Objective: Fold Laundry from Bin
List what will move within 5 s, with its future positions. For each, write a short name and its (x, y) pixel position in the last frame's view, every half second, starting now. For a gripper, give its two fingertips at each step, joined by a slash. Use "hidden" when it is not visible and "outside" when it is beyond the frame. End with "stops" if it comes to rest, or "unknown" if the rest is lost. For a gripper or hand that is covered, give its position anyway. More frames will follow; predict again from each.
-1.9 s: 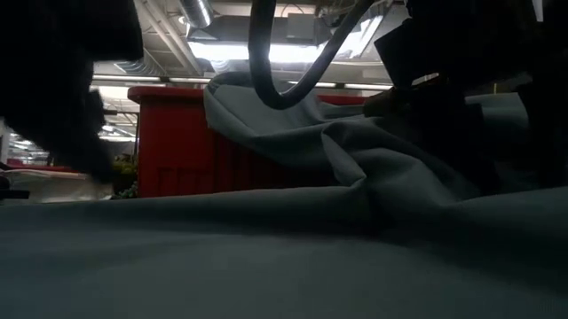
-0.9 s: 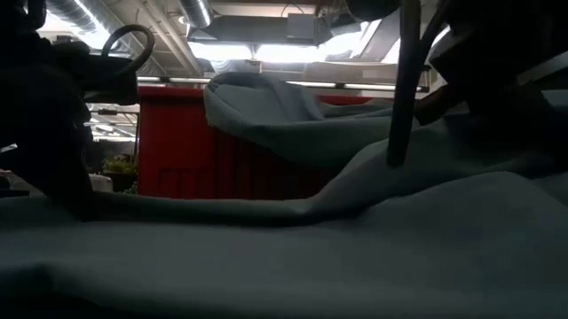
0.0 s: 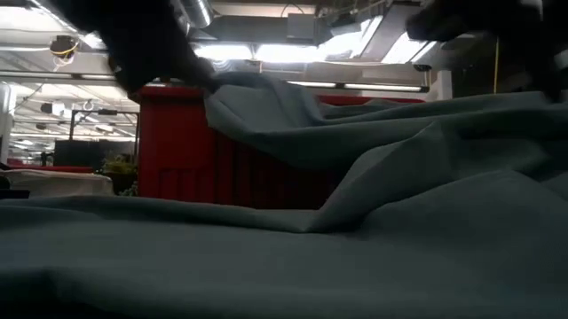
left gripper: (220, 85)/(213, 92) (344, 134)/(337, 145) (389, 162)/(384, 175) (380, 168)/(373, 181) (374, 168)/(367, 181) (373, 168)/(366, 181) (388, 139)/(380, 152) (368, 107)/(360, 119) (273, 84)/(264, 89) outside outside
right gripper: (552, 100)/(562, 97) outside outside outside outside outside outside outside outside (516, 94)/(525, 91) (512, 92)/(521, 89)

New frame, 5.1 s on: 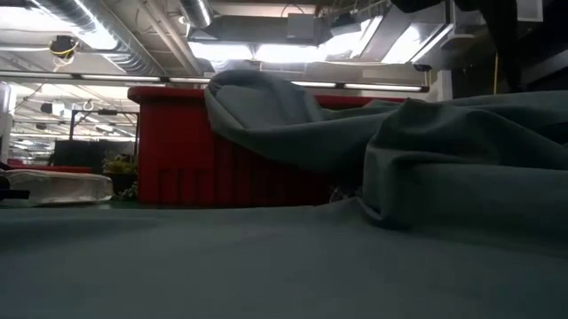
gray-green garment: (328, 223) (328, 223) (328, 223) (328, 223) (326, 223) (322, 221) (310, 210) (297, 199) (288, 168) (288, 168) (293, 177)
right gripper: (511, 91)/(520, 89) (522, 90)/(532, 87) (521, 90)/(531, 87) (521, 90)/(531, 87) (521, 90)/(531, 87) (518, 84)/(528, 81) (504, 55)/(512, 52) (489, 26)/(497, 23) outside outside outside

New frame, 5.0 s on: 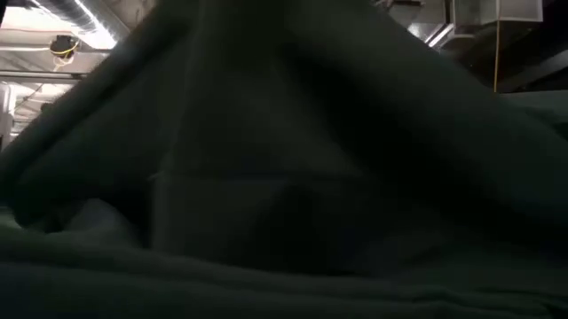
gray-green garment: (293, 177) (292, 176) (291, 175) (291, 175) (291, 175) (296, 184) (299, 182) (296, 171) (298, 166) (324, 177) (342, 195)
left gripper: outside outside outside (169, 66)/(155, 93) (180, 86)/(164, 118) (232, 111)/(219, 141) (252, 93)/(244, 117) (240, 31)/(234, 49) outside outside (435, 4)/(430, 14)

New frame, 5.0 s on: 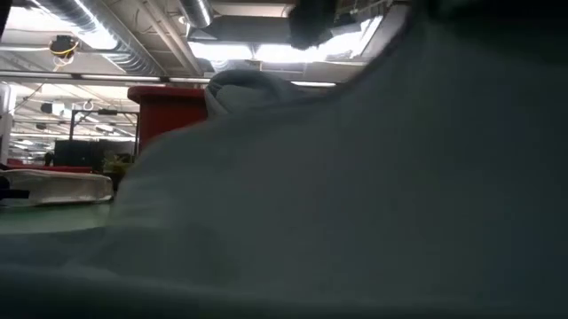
gray-green garment: (342, 195) (353, 211) (349, 216) (342, 222) (342, 222) (342, 222) (342, 222) (342, 222) (342, 222) (325, 219) (298, 209)
left gripper: (435, 4)/(430, 14) (477, 39)/(469, 48) (479, 24)/(468, 42) (426, 21)/(411, 50) (248, 27)/(246, 50) outside (108, 191)/(82, 220) (89, 209)/(71, 236) (105, 232)/(92, 241) (51, 228)/(39, 235) outside

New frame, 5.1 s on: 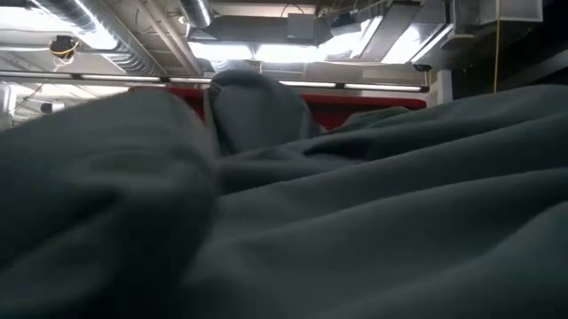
gray-green garment: (295, 207) (292, 206) (293, 206) (293, 206) (293, 206) (293, 206) (293, 206) (294, 206) (299, 207) (317, 213) (327, 216)
left gripper: outside outside outside outside (52, 119)/(36, 133) (58, 147)/(38, 159) (63, 176)/(40, 185) (67, 178)/(55, 185) (107, 154)/(96, 161) (270, 120)/(260, 128) (315, 117)/(305, 126)

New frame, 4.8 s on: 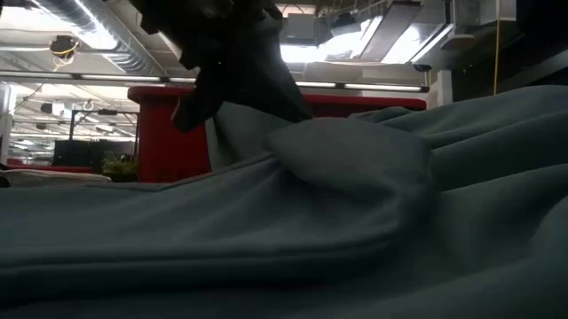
gray-green garment: (327, 215) (327, 218) (327, 218) (327, 218) (330, 218) (333, 218) (333, 218) (333, 217) (331, 211) (329, 201) (327, 193)
left gripper: (316, 122)/(306, 128) (312, 106)/(302, 122) (362, 42)/(349, 66) (265, 113)/(256, 127) (268, 188)/(256, 198) (284, 178)/(267, 192) (264, 111)/(244, 129) (244, 43)/(222, 65) outside outside outside

